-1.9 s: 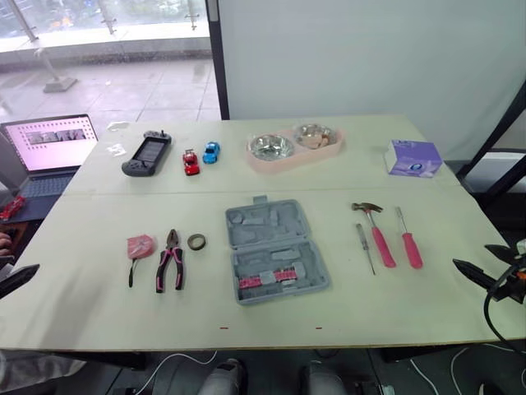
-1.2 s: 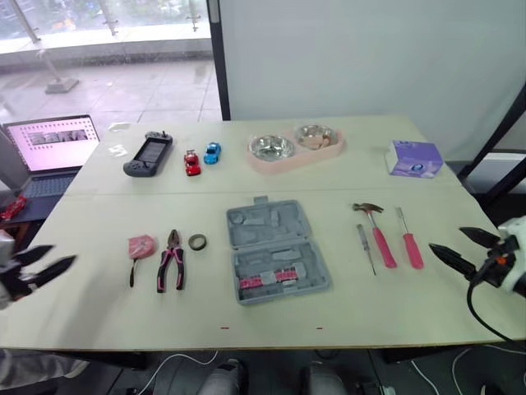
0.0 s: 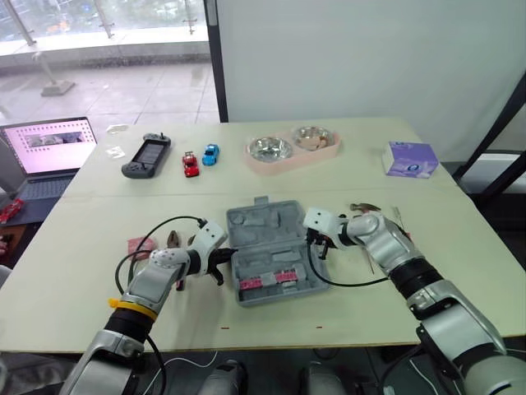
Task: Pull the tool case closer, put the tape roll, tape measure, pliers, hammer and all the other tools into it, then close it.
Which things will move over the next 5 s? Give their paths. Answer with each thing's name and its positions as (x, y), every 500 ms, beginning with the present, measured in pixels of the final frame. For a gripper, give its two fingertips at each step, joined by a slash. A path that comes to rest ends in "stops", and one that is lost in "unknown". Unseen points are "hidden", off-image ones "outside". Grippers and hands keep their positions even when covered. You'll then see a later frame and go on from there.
grey tool case: (275, 253) (270, 261) (266, 297) (270, 303) stops
left gripper: (234, 249)/(238, 251) (229, 255)/(233, 258) (222, 287)/(225, 290) (224, 292)/(228, 294) (225, 296)/(229, 298) (207, 295)/(211, 298) (177, 292)/(181, 295) (114, 276)/(122, 279) (49, 288)/(75, 293) (52, 283)/(80, 294) (131, 259)/(147, 278)
right gripper: (308, 235)/(307, 238) (308, 252)/(307, 254) (307, 285)/(305, 288) (309, 289)/(307, 293) (311, 292)/(308, 296) (326, 281)/(323, 284) (351, 260)/(348, 263) (402, 241)/(397, 247) (442, 249)/(424, 266) (425, 248)/(405, 273) (345, 237)/(332, 267)

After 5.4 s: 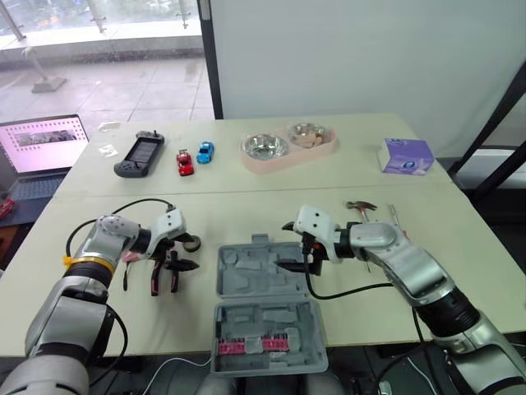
black tape roll: (192, 244) (192, 244) (192, 247) (209, 235) (216, 242) (223, 249) (229, 255) stops
left gripper: (195, 240)/(200, 266) (196, 243)/(202, 264) (196, 246)/(198, 251) (210, 238)/(211, 244) (217, 244)/(218, 252) (225, 251)/(225, 259) (232, 252)/(230, 266) (233, 239)/(232, 253) (233, 241)/(234, 253) (233, 246)/(234, 259) (233, 249)/(234, 259)

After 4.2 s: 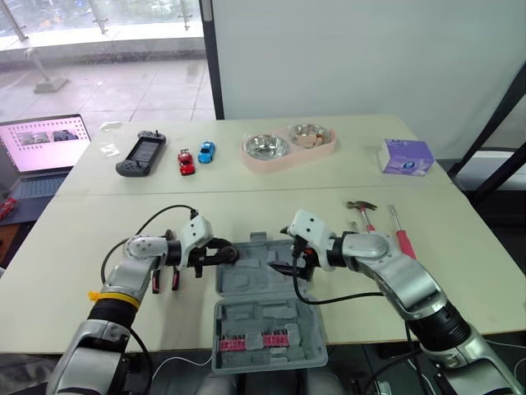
pink tape measure: hidden hidden (136, 249) (136, 249) (136, 249) (136, 249) (136, 249) (136, 249) (139, 247) (141, 247) (136, 273)
left gripper: (233, 245)/(234, 258) (233, 247)/(234, 259) (233, 249)/(234, 259) (173, 229)/(179, 239) (53, 298)/(69, 307) (39, 303)/(67, 318) (81, 289)/(99, 297) (123, 274)/(131, 276) (134, 264)/(138, 263) (131, 262)/(135, 261) (131, 292)/(136, 292)
right gripper: (279, 231)/(267, 263) (278, 232)/(266, 265) (277, 233)/(265, 267) (338, 222)/(320, 250) (426, 246)/(401, 269) (431, 258)/(409, 282) (364, 242)/(348, 274) (297, 227)/(288, 266) (270, 221)/(263, 263) (271, 224)/(264, 264) (275, 227)/(268, 267)

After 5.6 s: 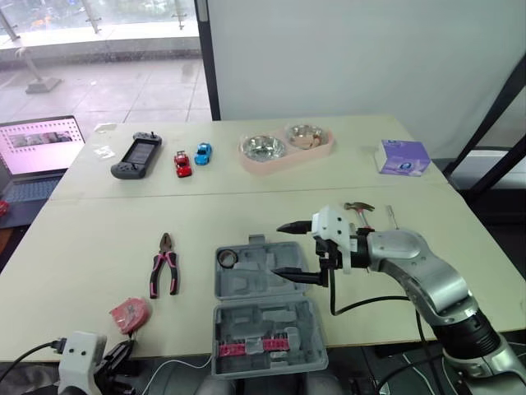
pink tape measure: (130, 316) (131, 319) (131, 319) (131, 319) (131, 319) (132, 318) (135, 311) (140, 298) (201, 279) (234, 278) (245, 277)
left gripper: (130, 340)/(135, 340) (123, 346)/(128, 346) (110, 338)/(128, 349) (100, 323)/(118, 354) (110, 313)/(114, 353) (121, 308)/(128, 342) (130, 299)/(138, 330) (136, 284)/(141, 316) (195, 263)/(201, 298) (229, 259)/(235, 297) (240, 259)/(247, 295)
right gripper: (276, 230)/(270, 271) (278, 227)/(274, 269) (279, 228)/(274, 270) (280, 232)/(276, 273) (281, 235)/(278, 278) (282, 237)/(277, 280) (283, 238)/(278, 281) (284, 236)/(280, 280) (276, 266)/(264, 289) (250, 271)/(245, 277) (247, 270)/(245, 273)

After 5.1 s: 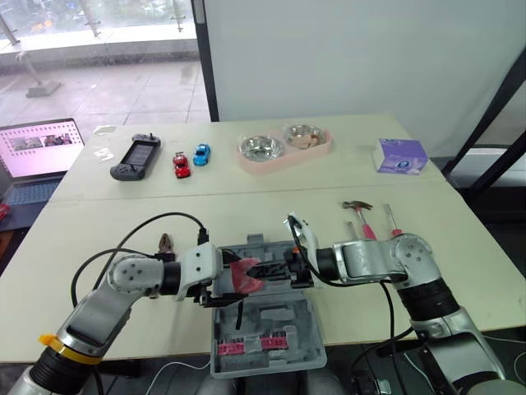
pink tape measure: (247, 276) (285, 285) (324, 293) (335, 301) (342, 305) (341, 304) (339, 304) (339, 304) (334, 284) (311, 256) (289, 259)
left gripper: (242, 259)/(248, 295) (230, 267)/(237, 306) (218, 274)/(227, 318) (217, 283)/(226, 330) (218, 283)/(226, 331) (215, 285)/(224, 333) (212, 288)/(221, 334) (210, 289)/(220, 335) (208, 285)/(219, 329) (205, 274)/(217, 315) (206, 267)/(219, 306)
right gripper: (248, 270)/(246, 273) (289, 279)/(286, 281) (329, 288)/(326, 289) (340, 298)/(336, 298) (356, 304)/(338, 295) (351, 294)/(345, 313) (341, 284)/(347, 324) (336, 284)/(342, 319) (332, 268)/(336, 299) (309, 244)/(312, 269) (286, 250)/(288, 270)

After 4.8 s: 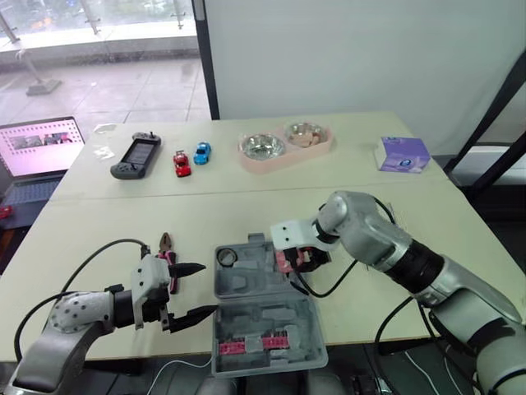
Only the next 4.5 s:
left gripper: (206, 267)/(219, 306) (206, 267)/(219, 306) (205, 267)/(219, 306) (205, 267)/(219, 306) (205, 268)/(219, 306) (205, 268)/(219, 306) (205, 268)/(219, 306) (205, 268)/(219, 306) (159, 268)/(176, 301) (91, 289)/(113, 317)
right gripper: (288, 251)/(289, 271) (284, 249)/(286, 268) (283, 246)/(285, 265) (286, 241)/(288, 262) (288, 240)/(286, 255) (287, 245)/(284, 258) (290, 249)/(287, 262) (290, 252)/(286, 264) (334, 243)/(328, 259) (399, 264)/(387, 290)

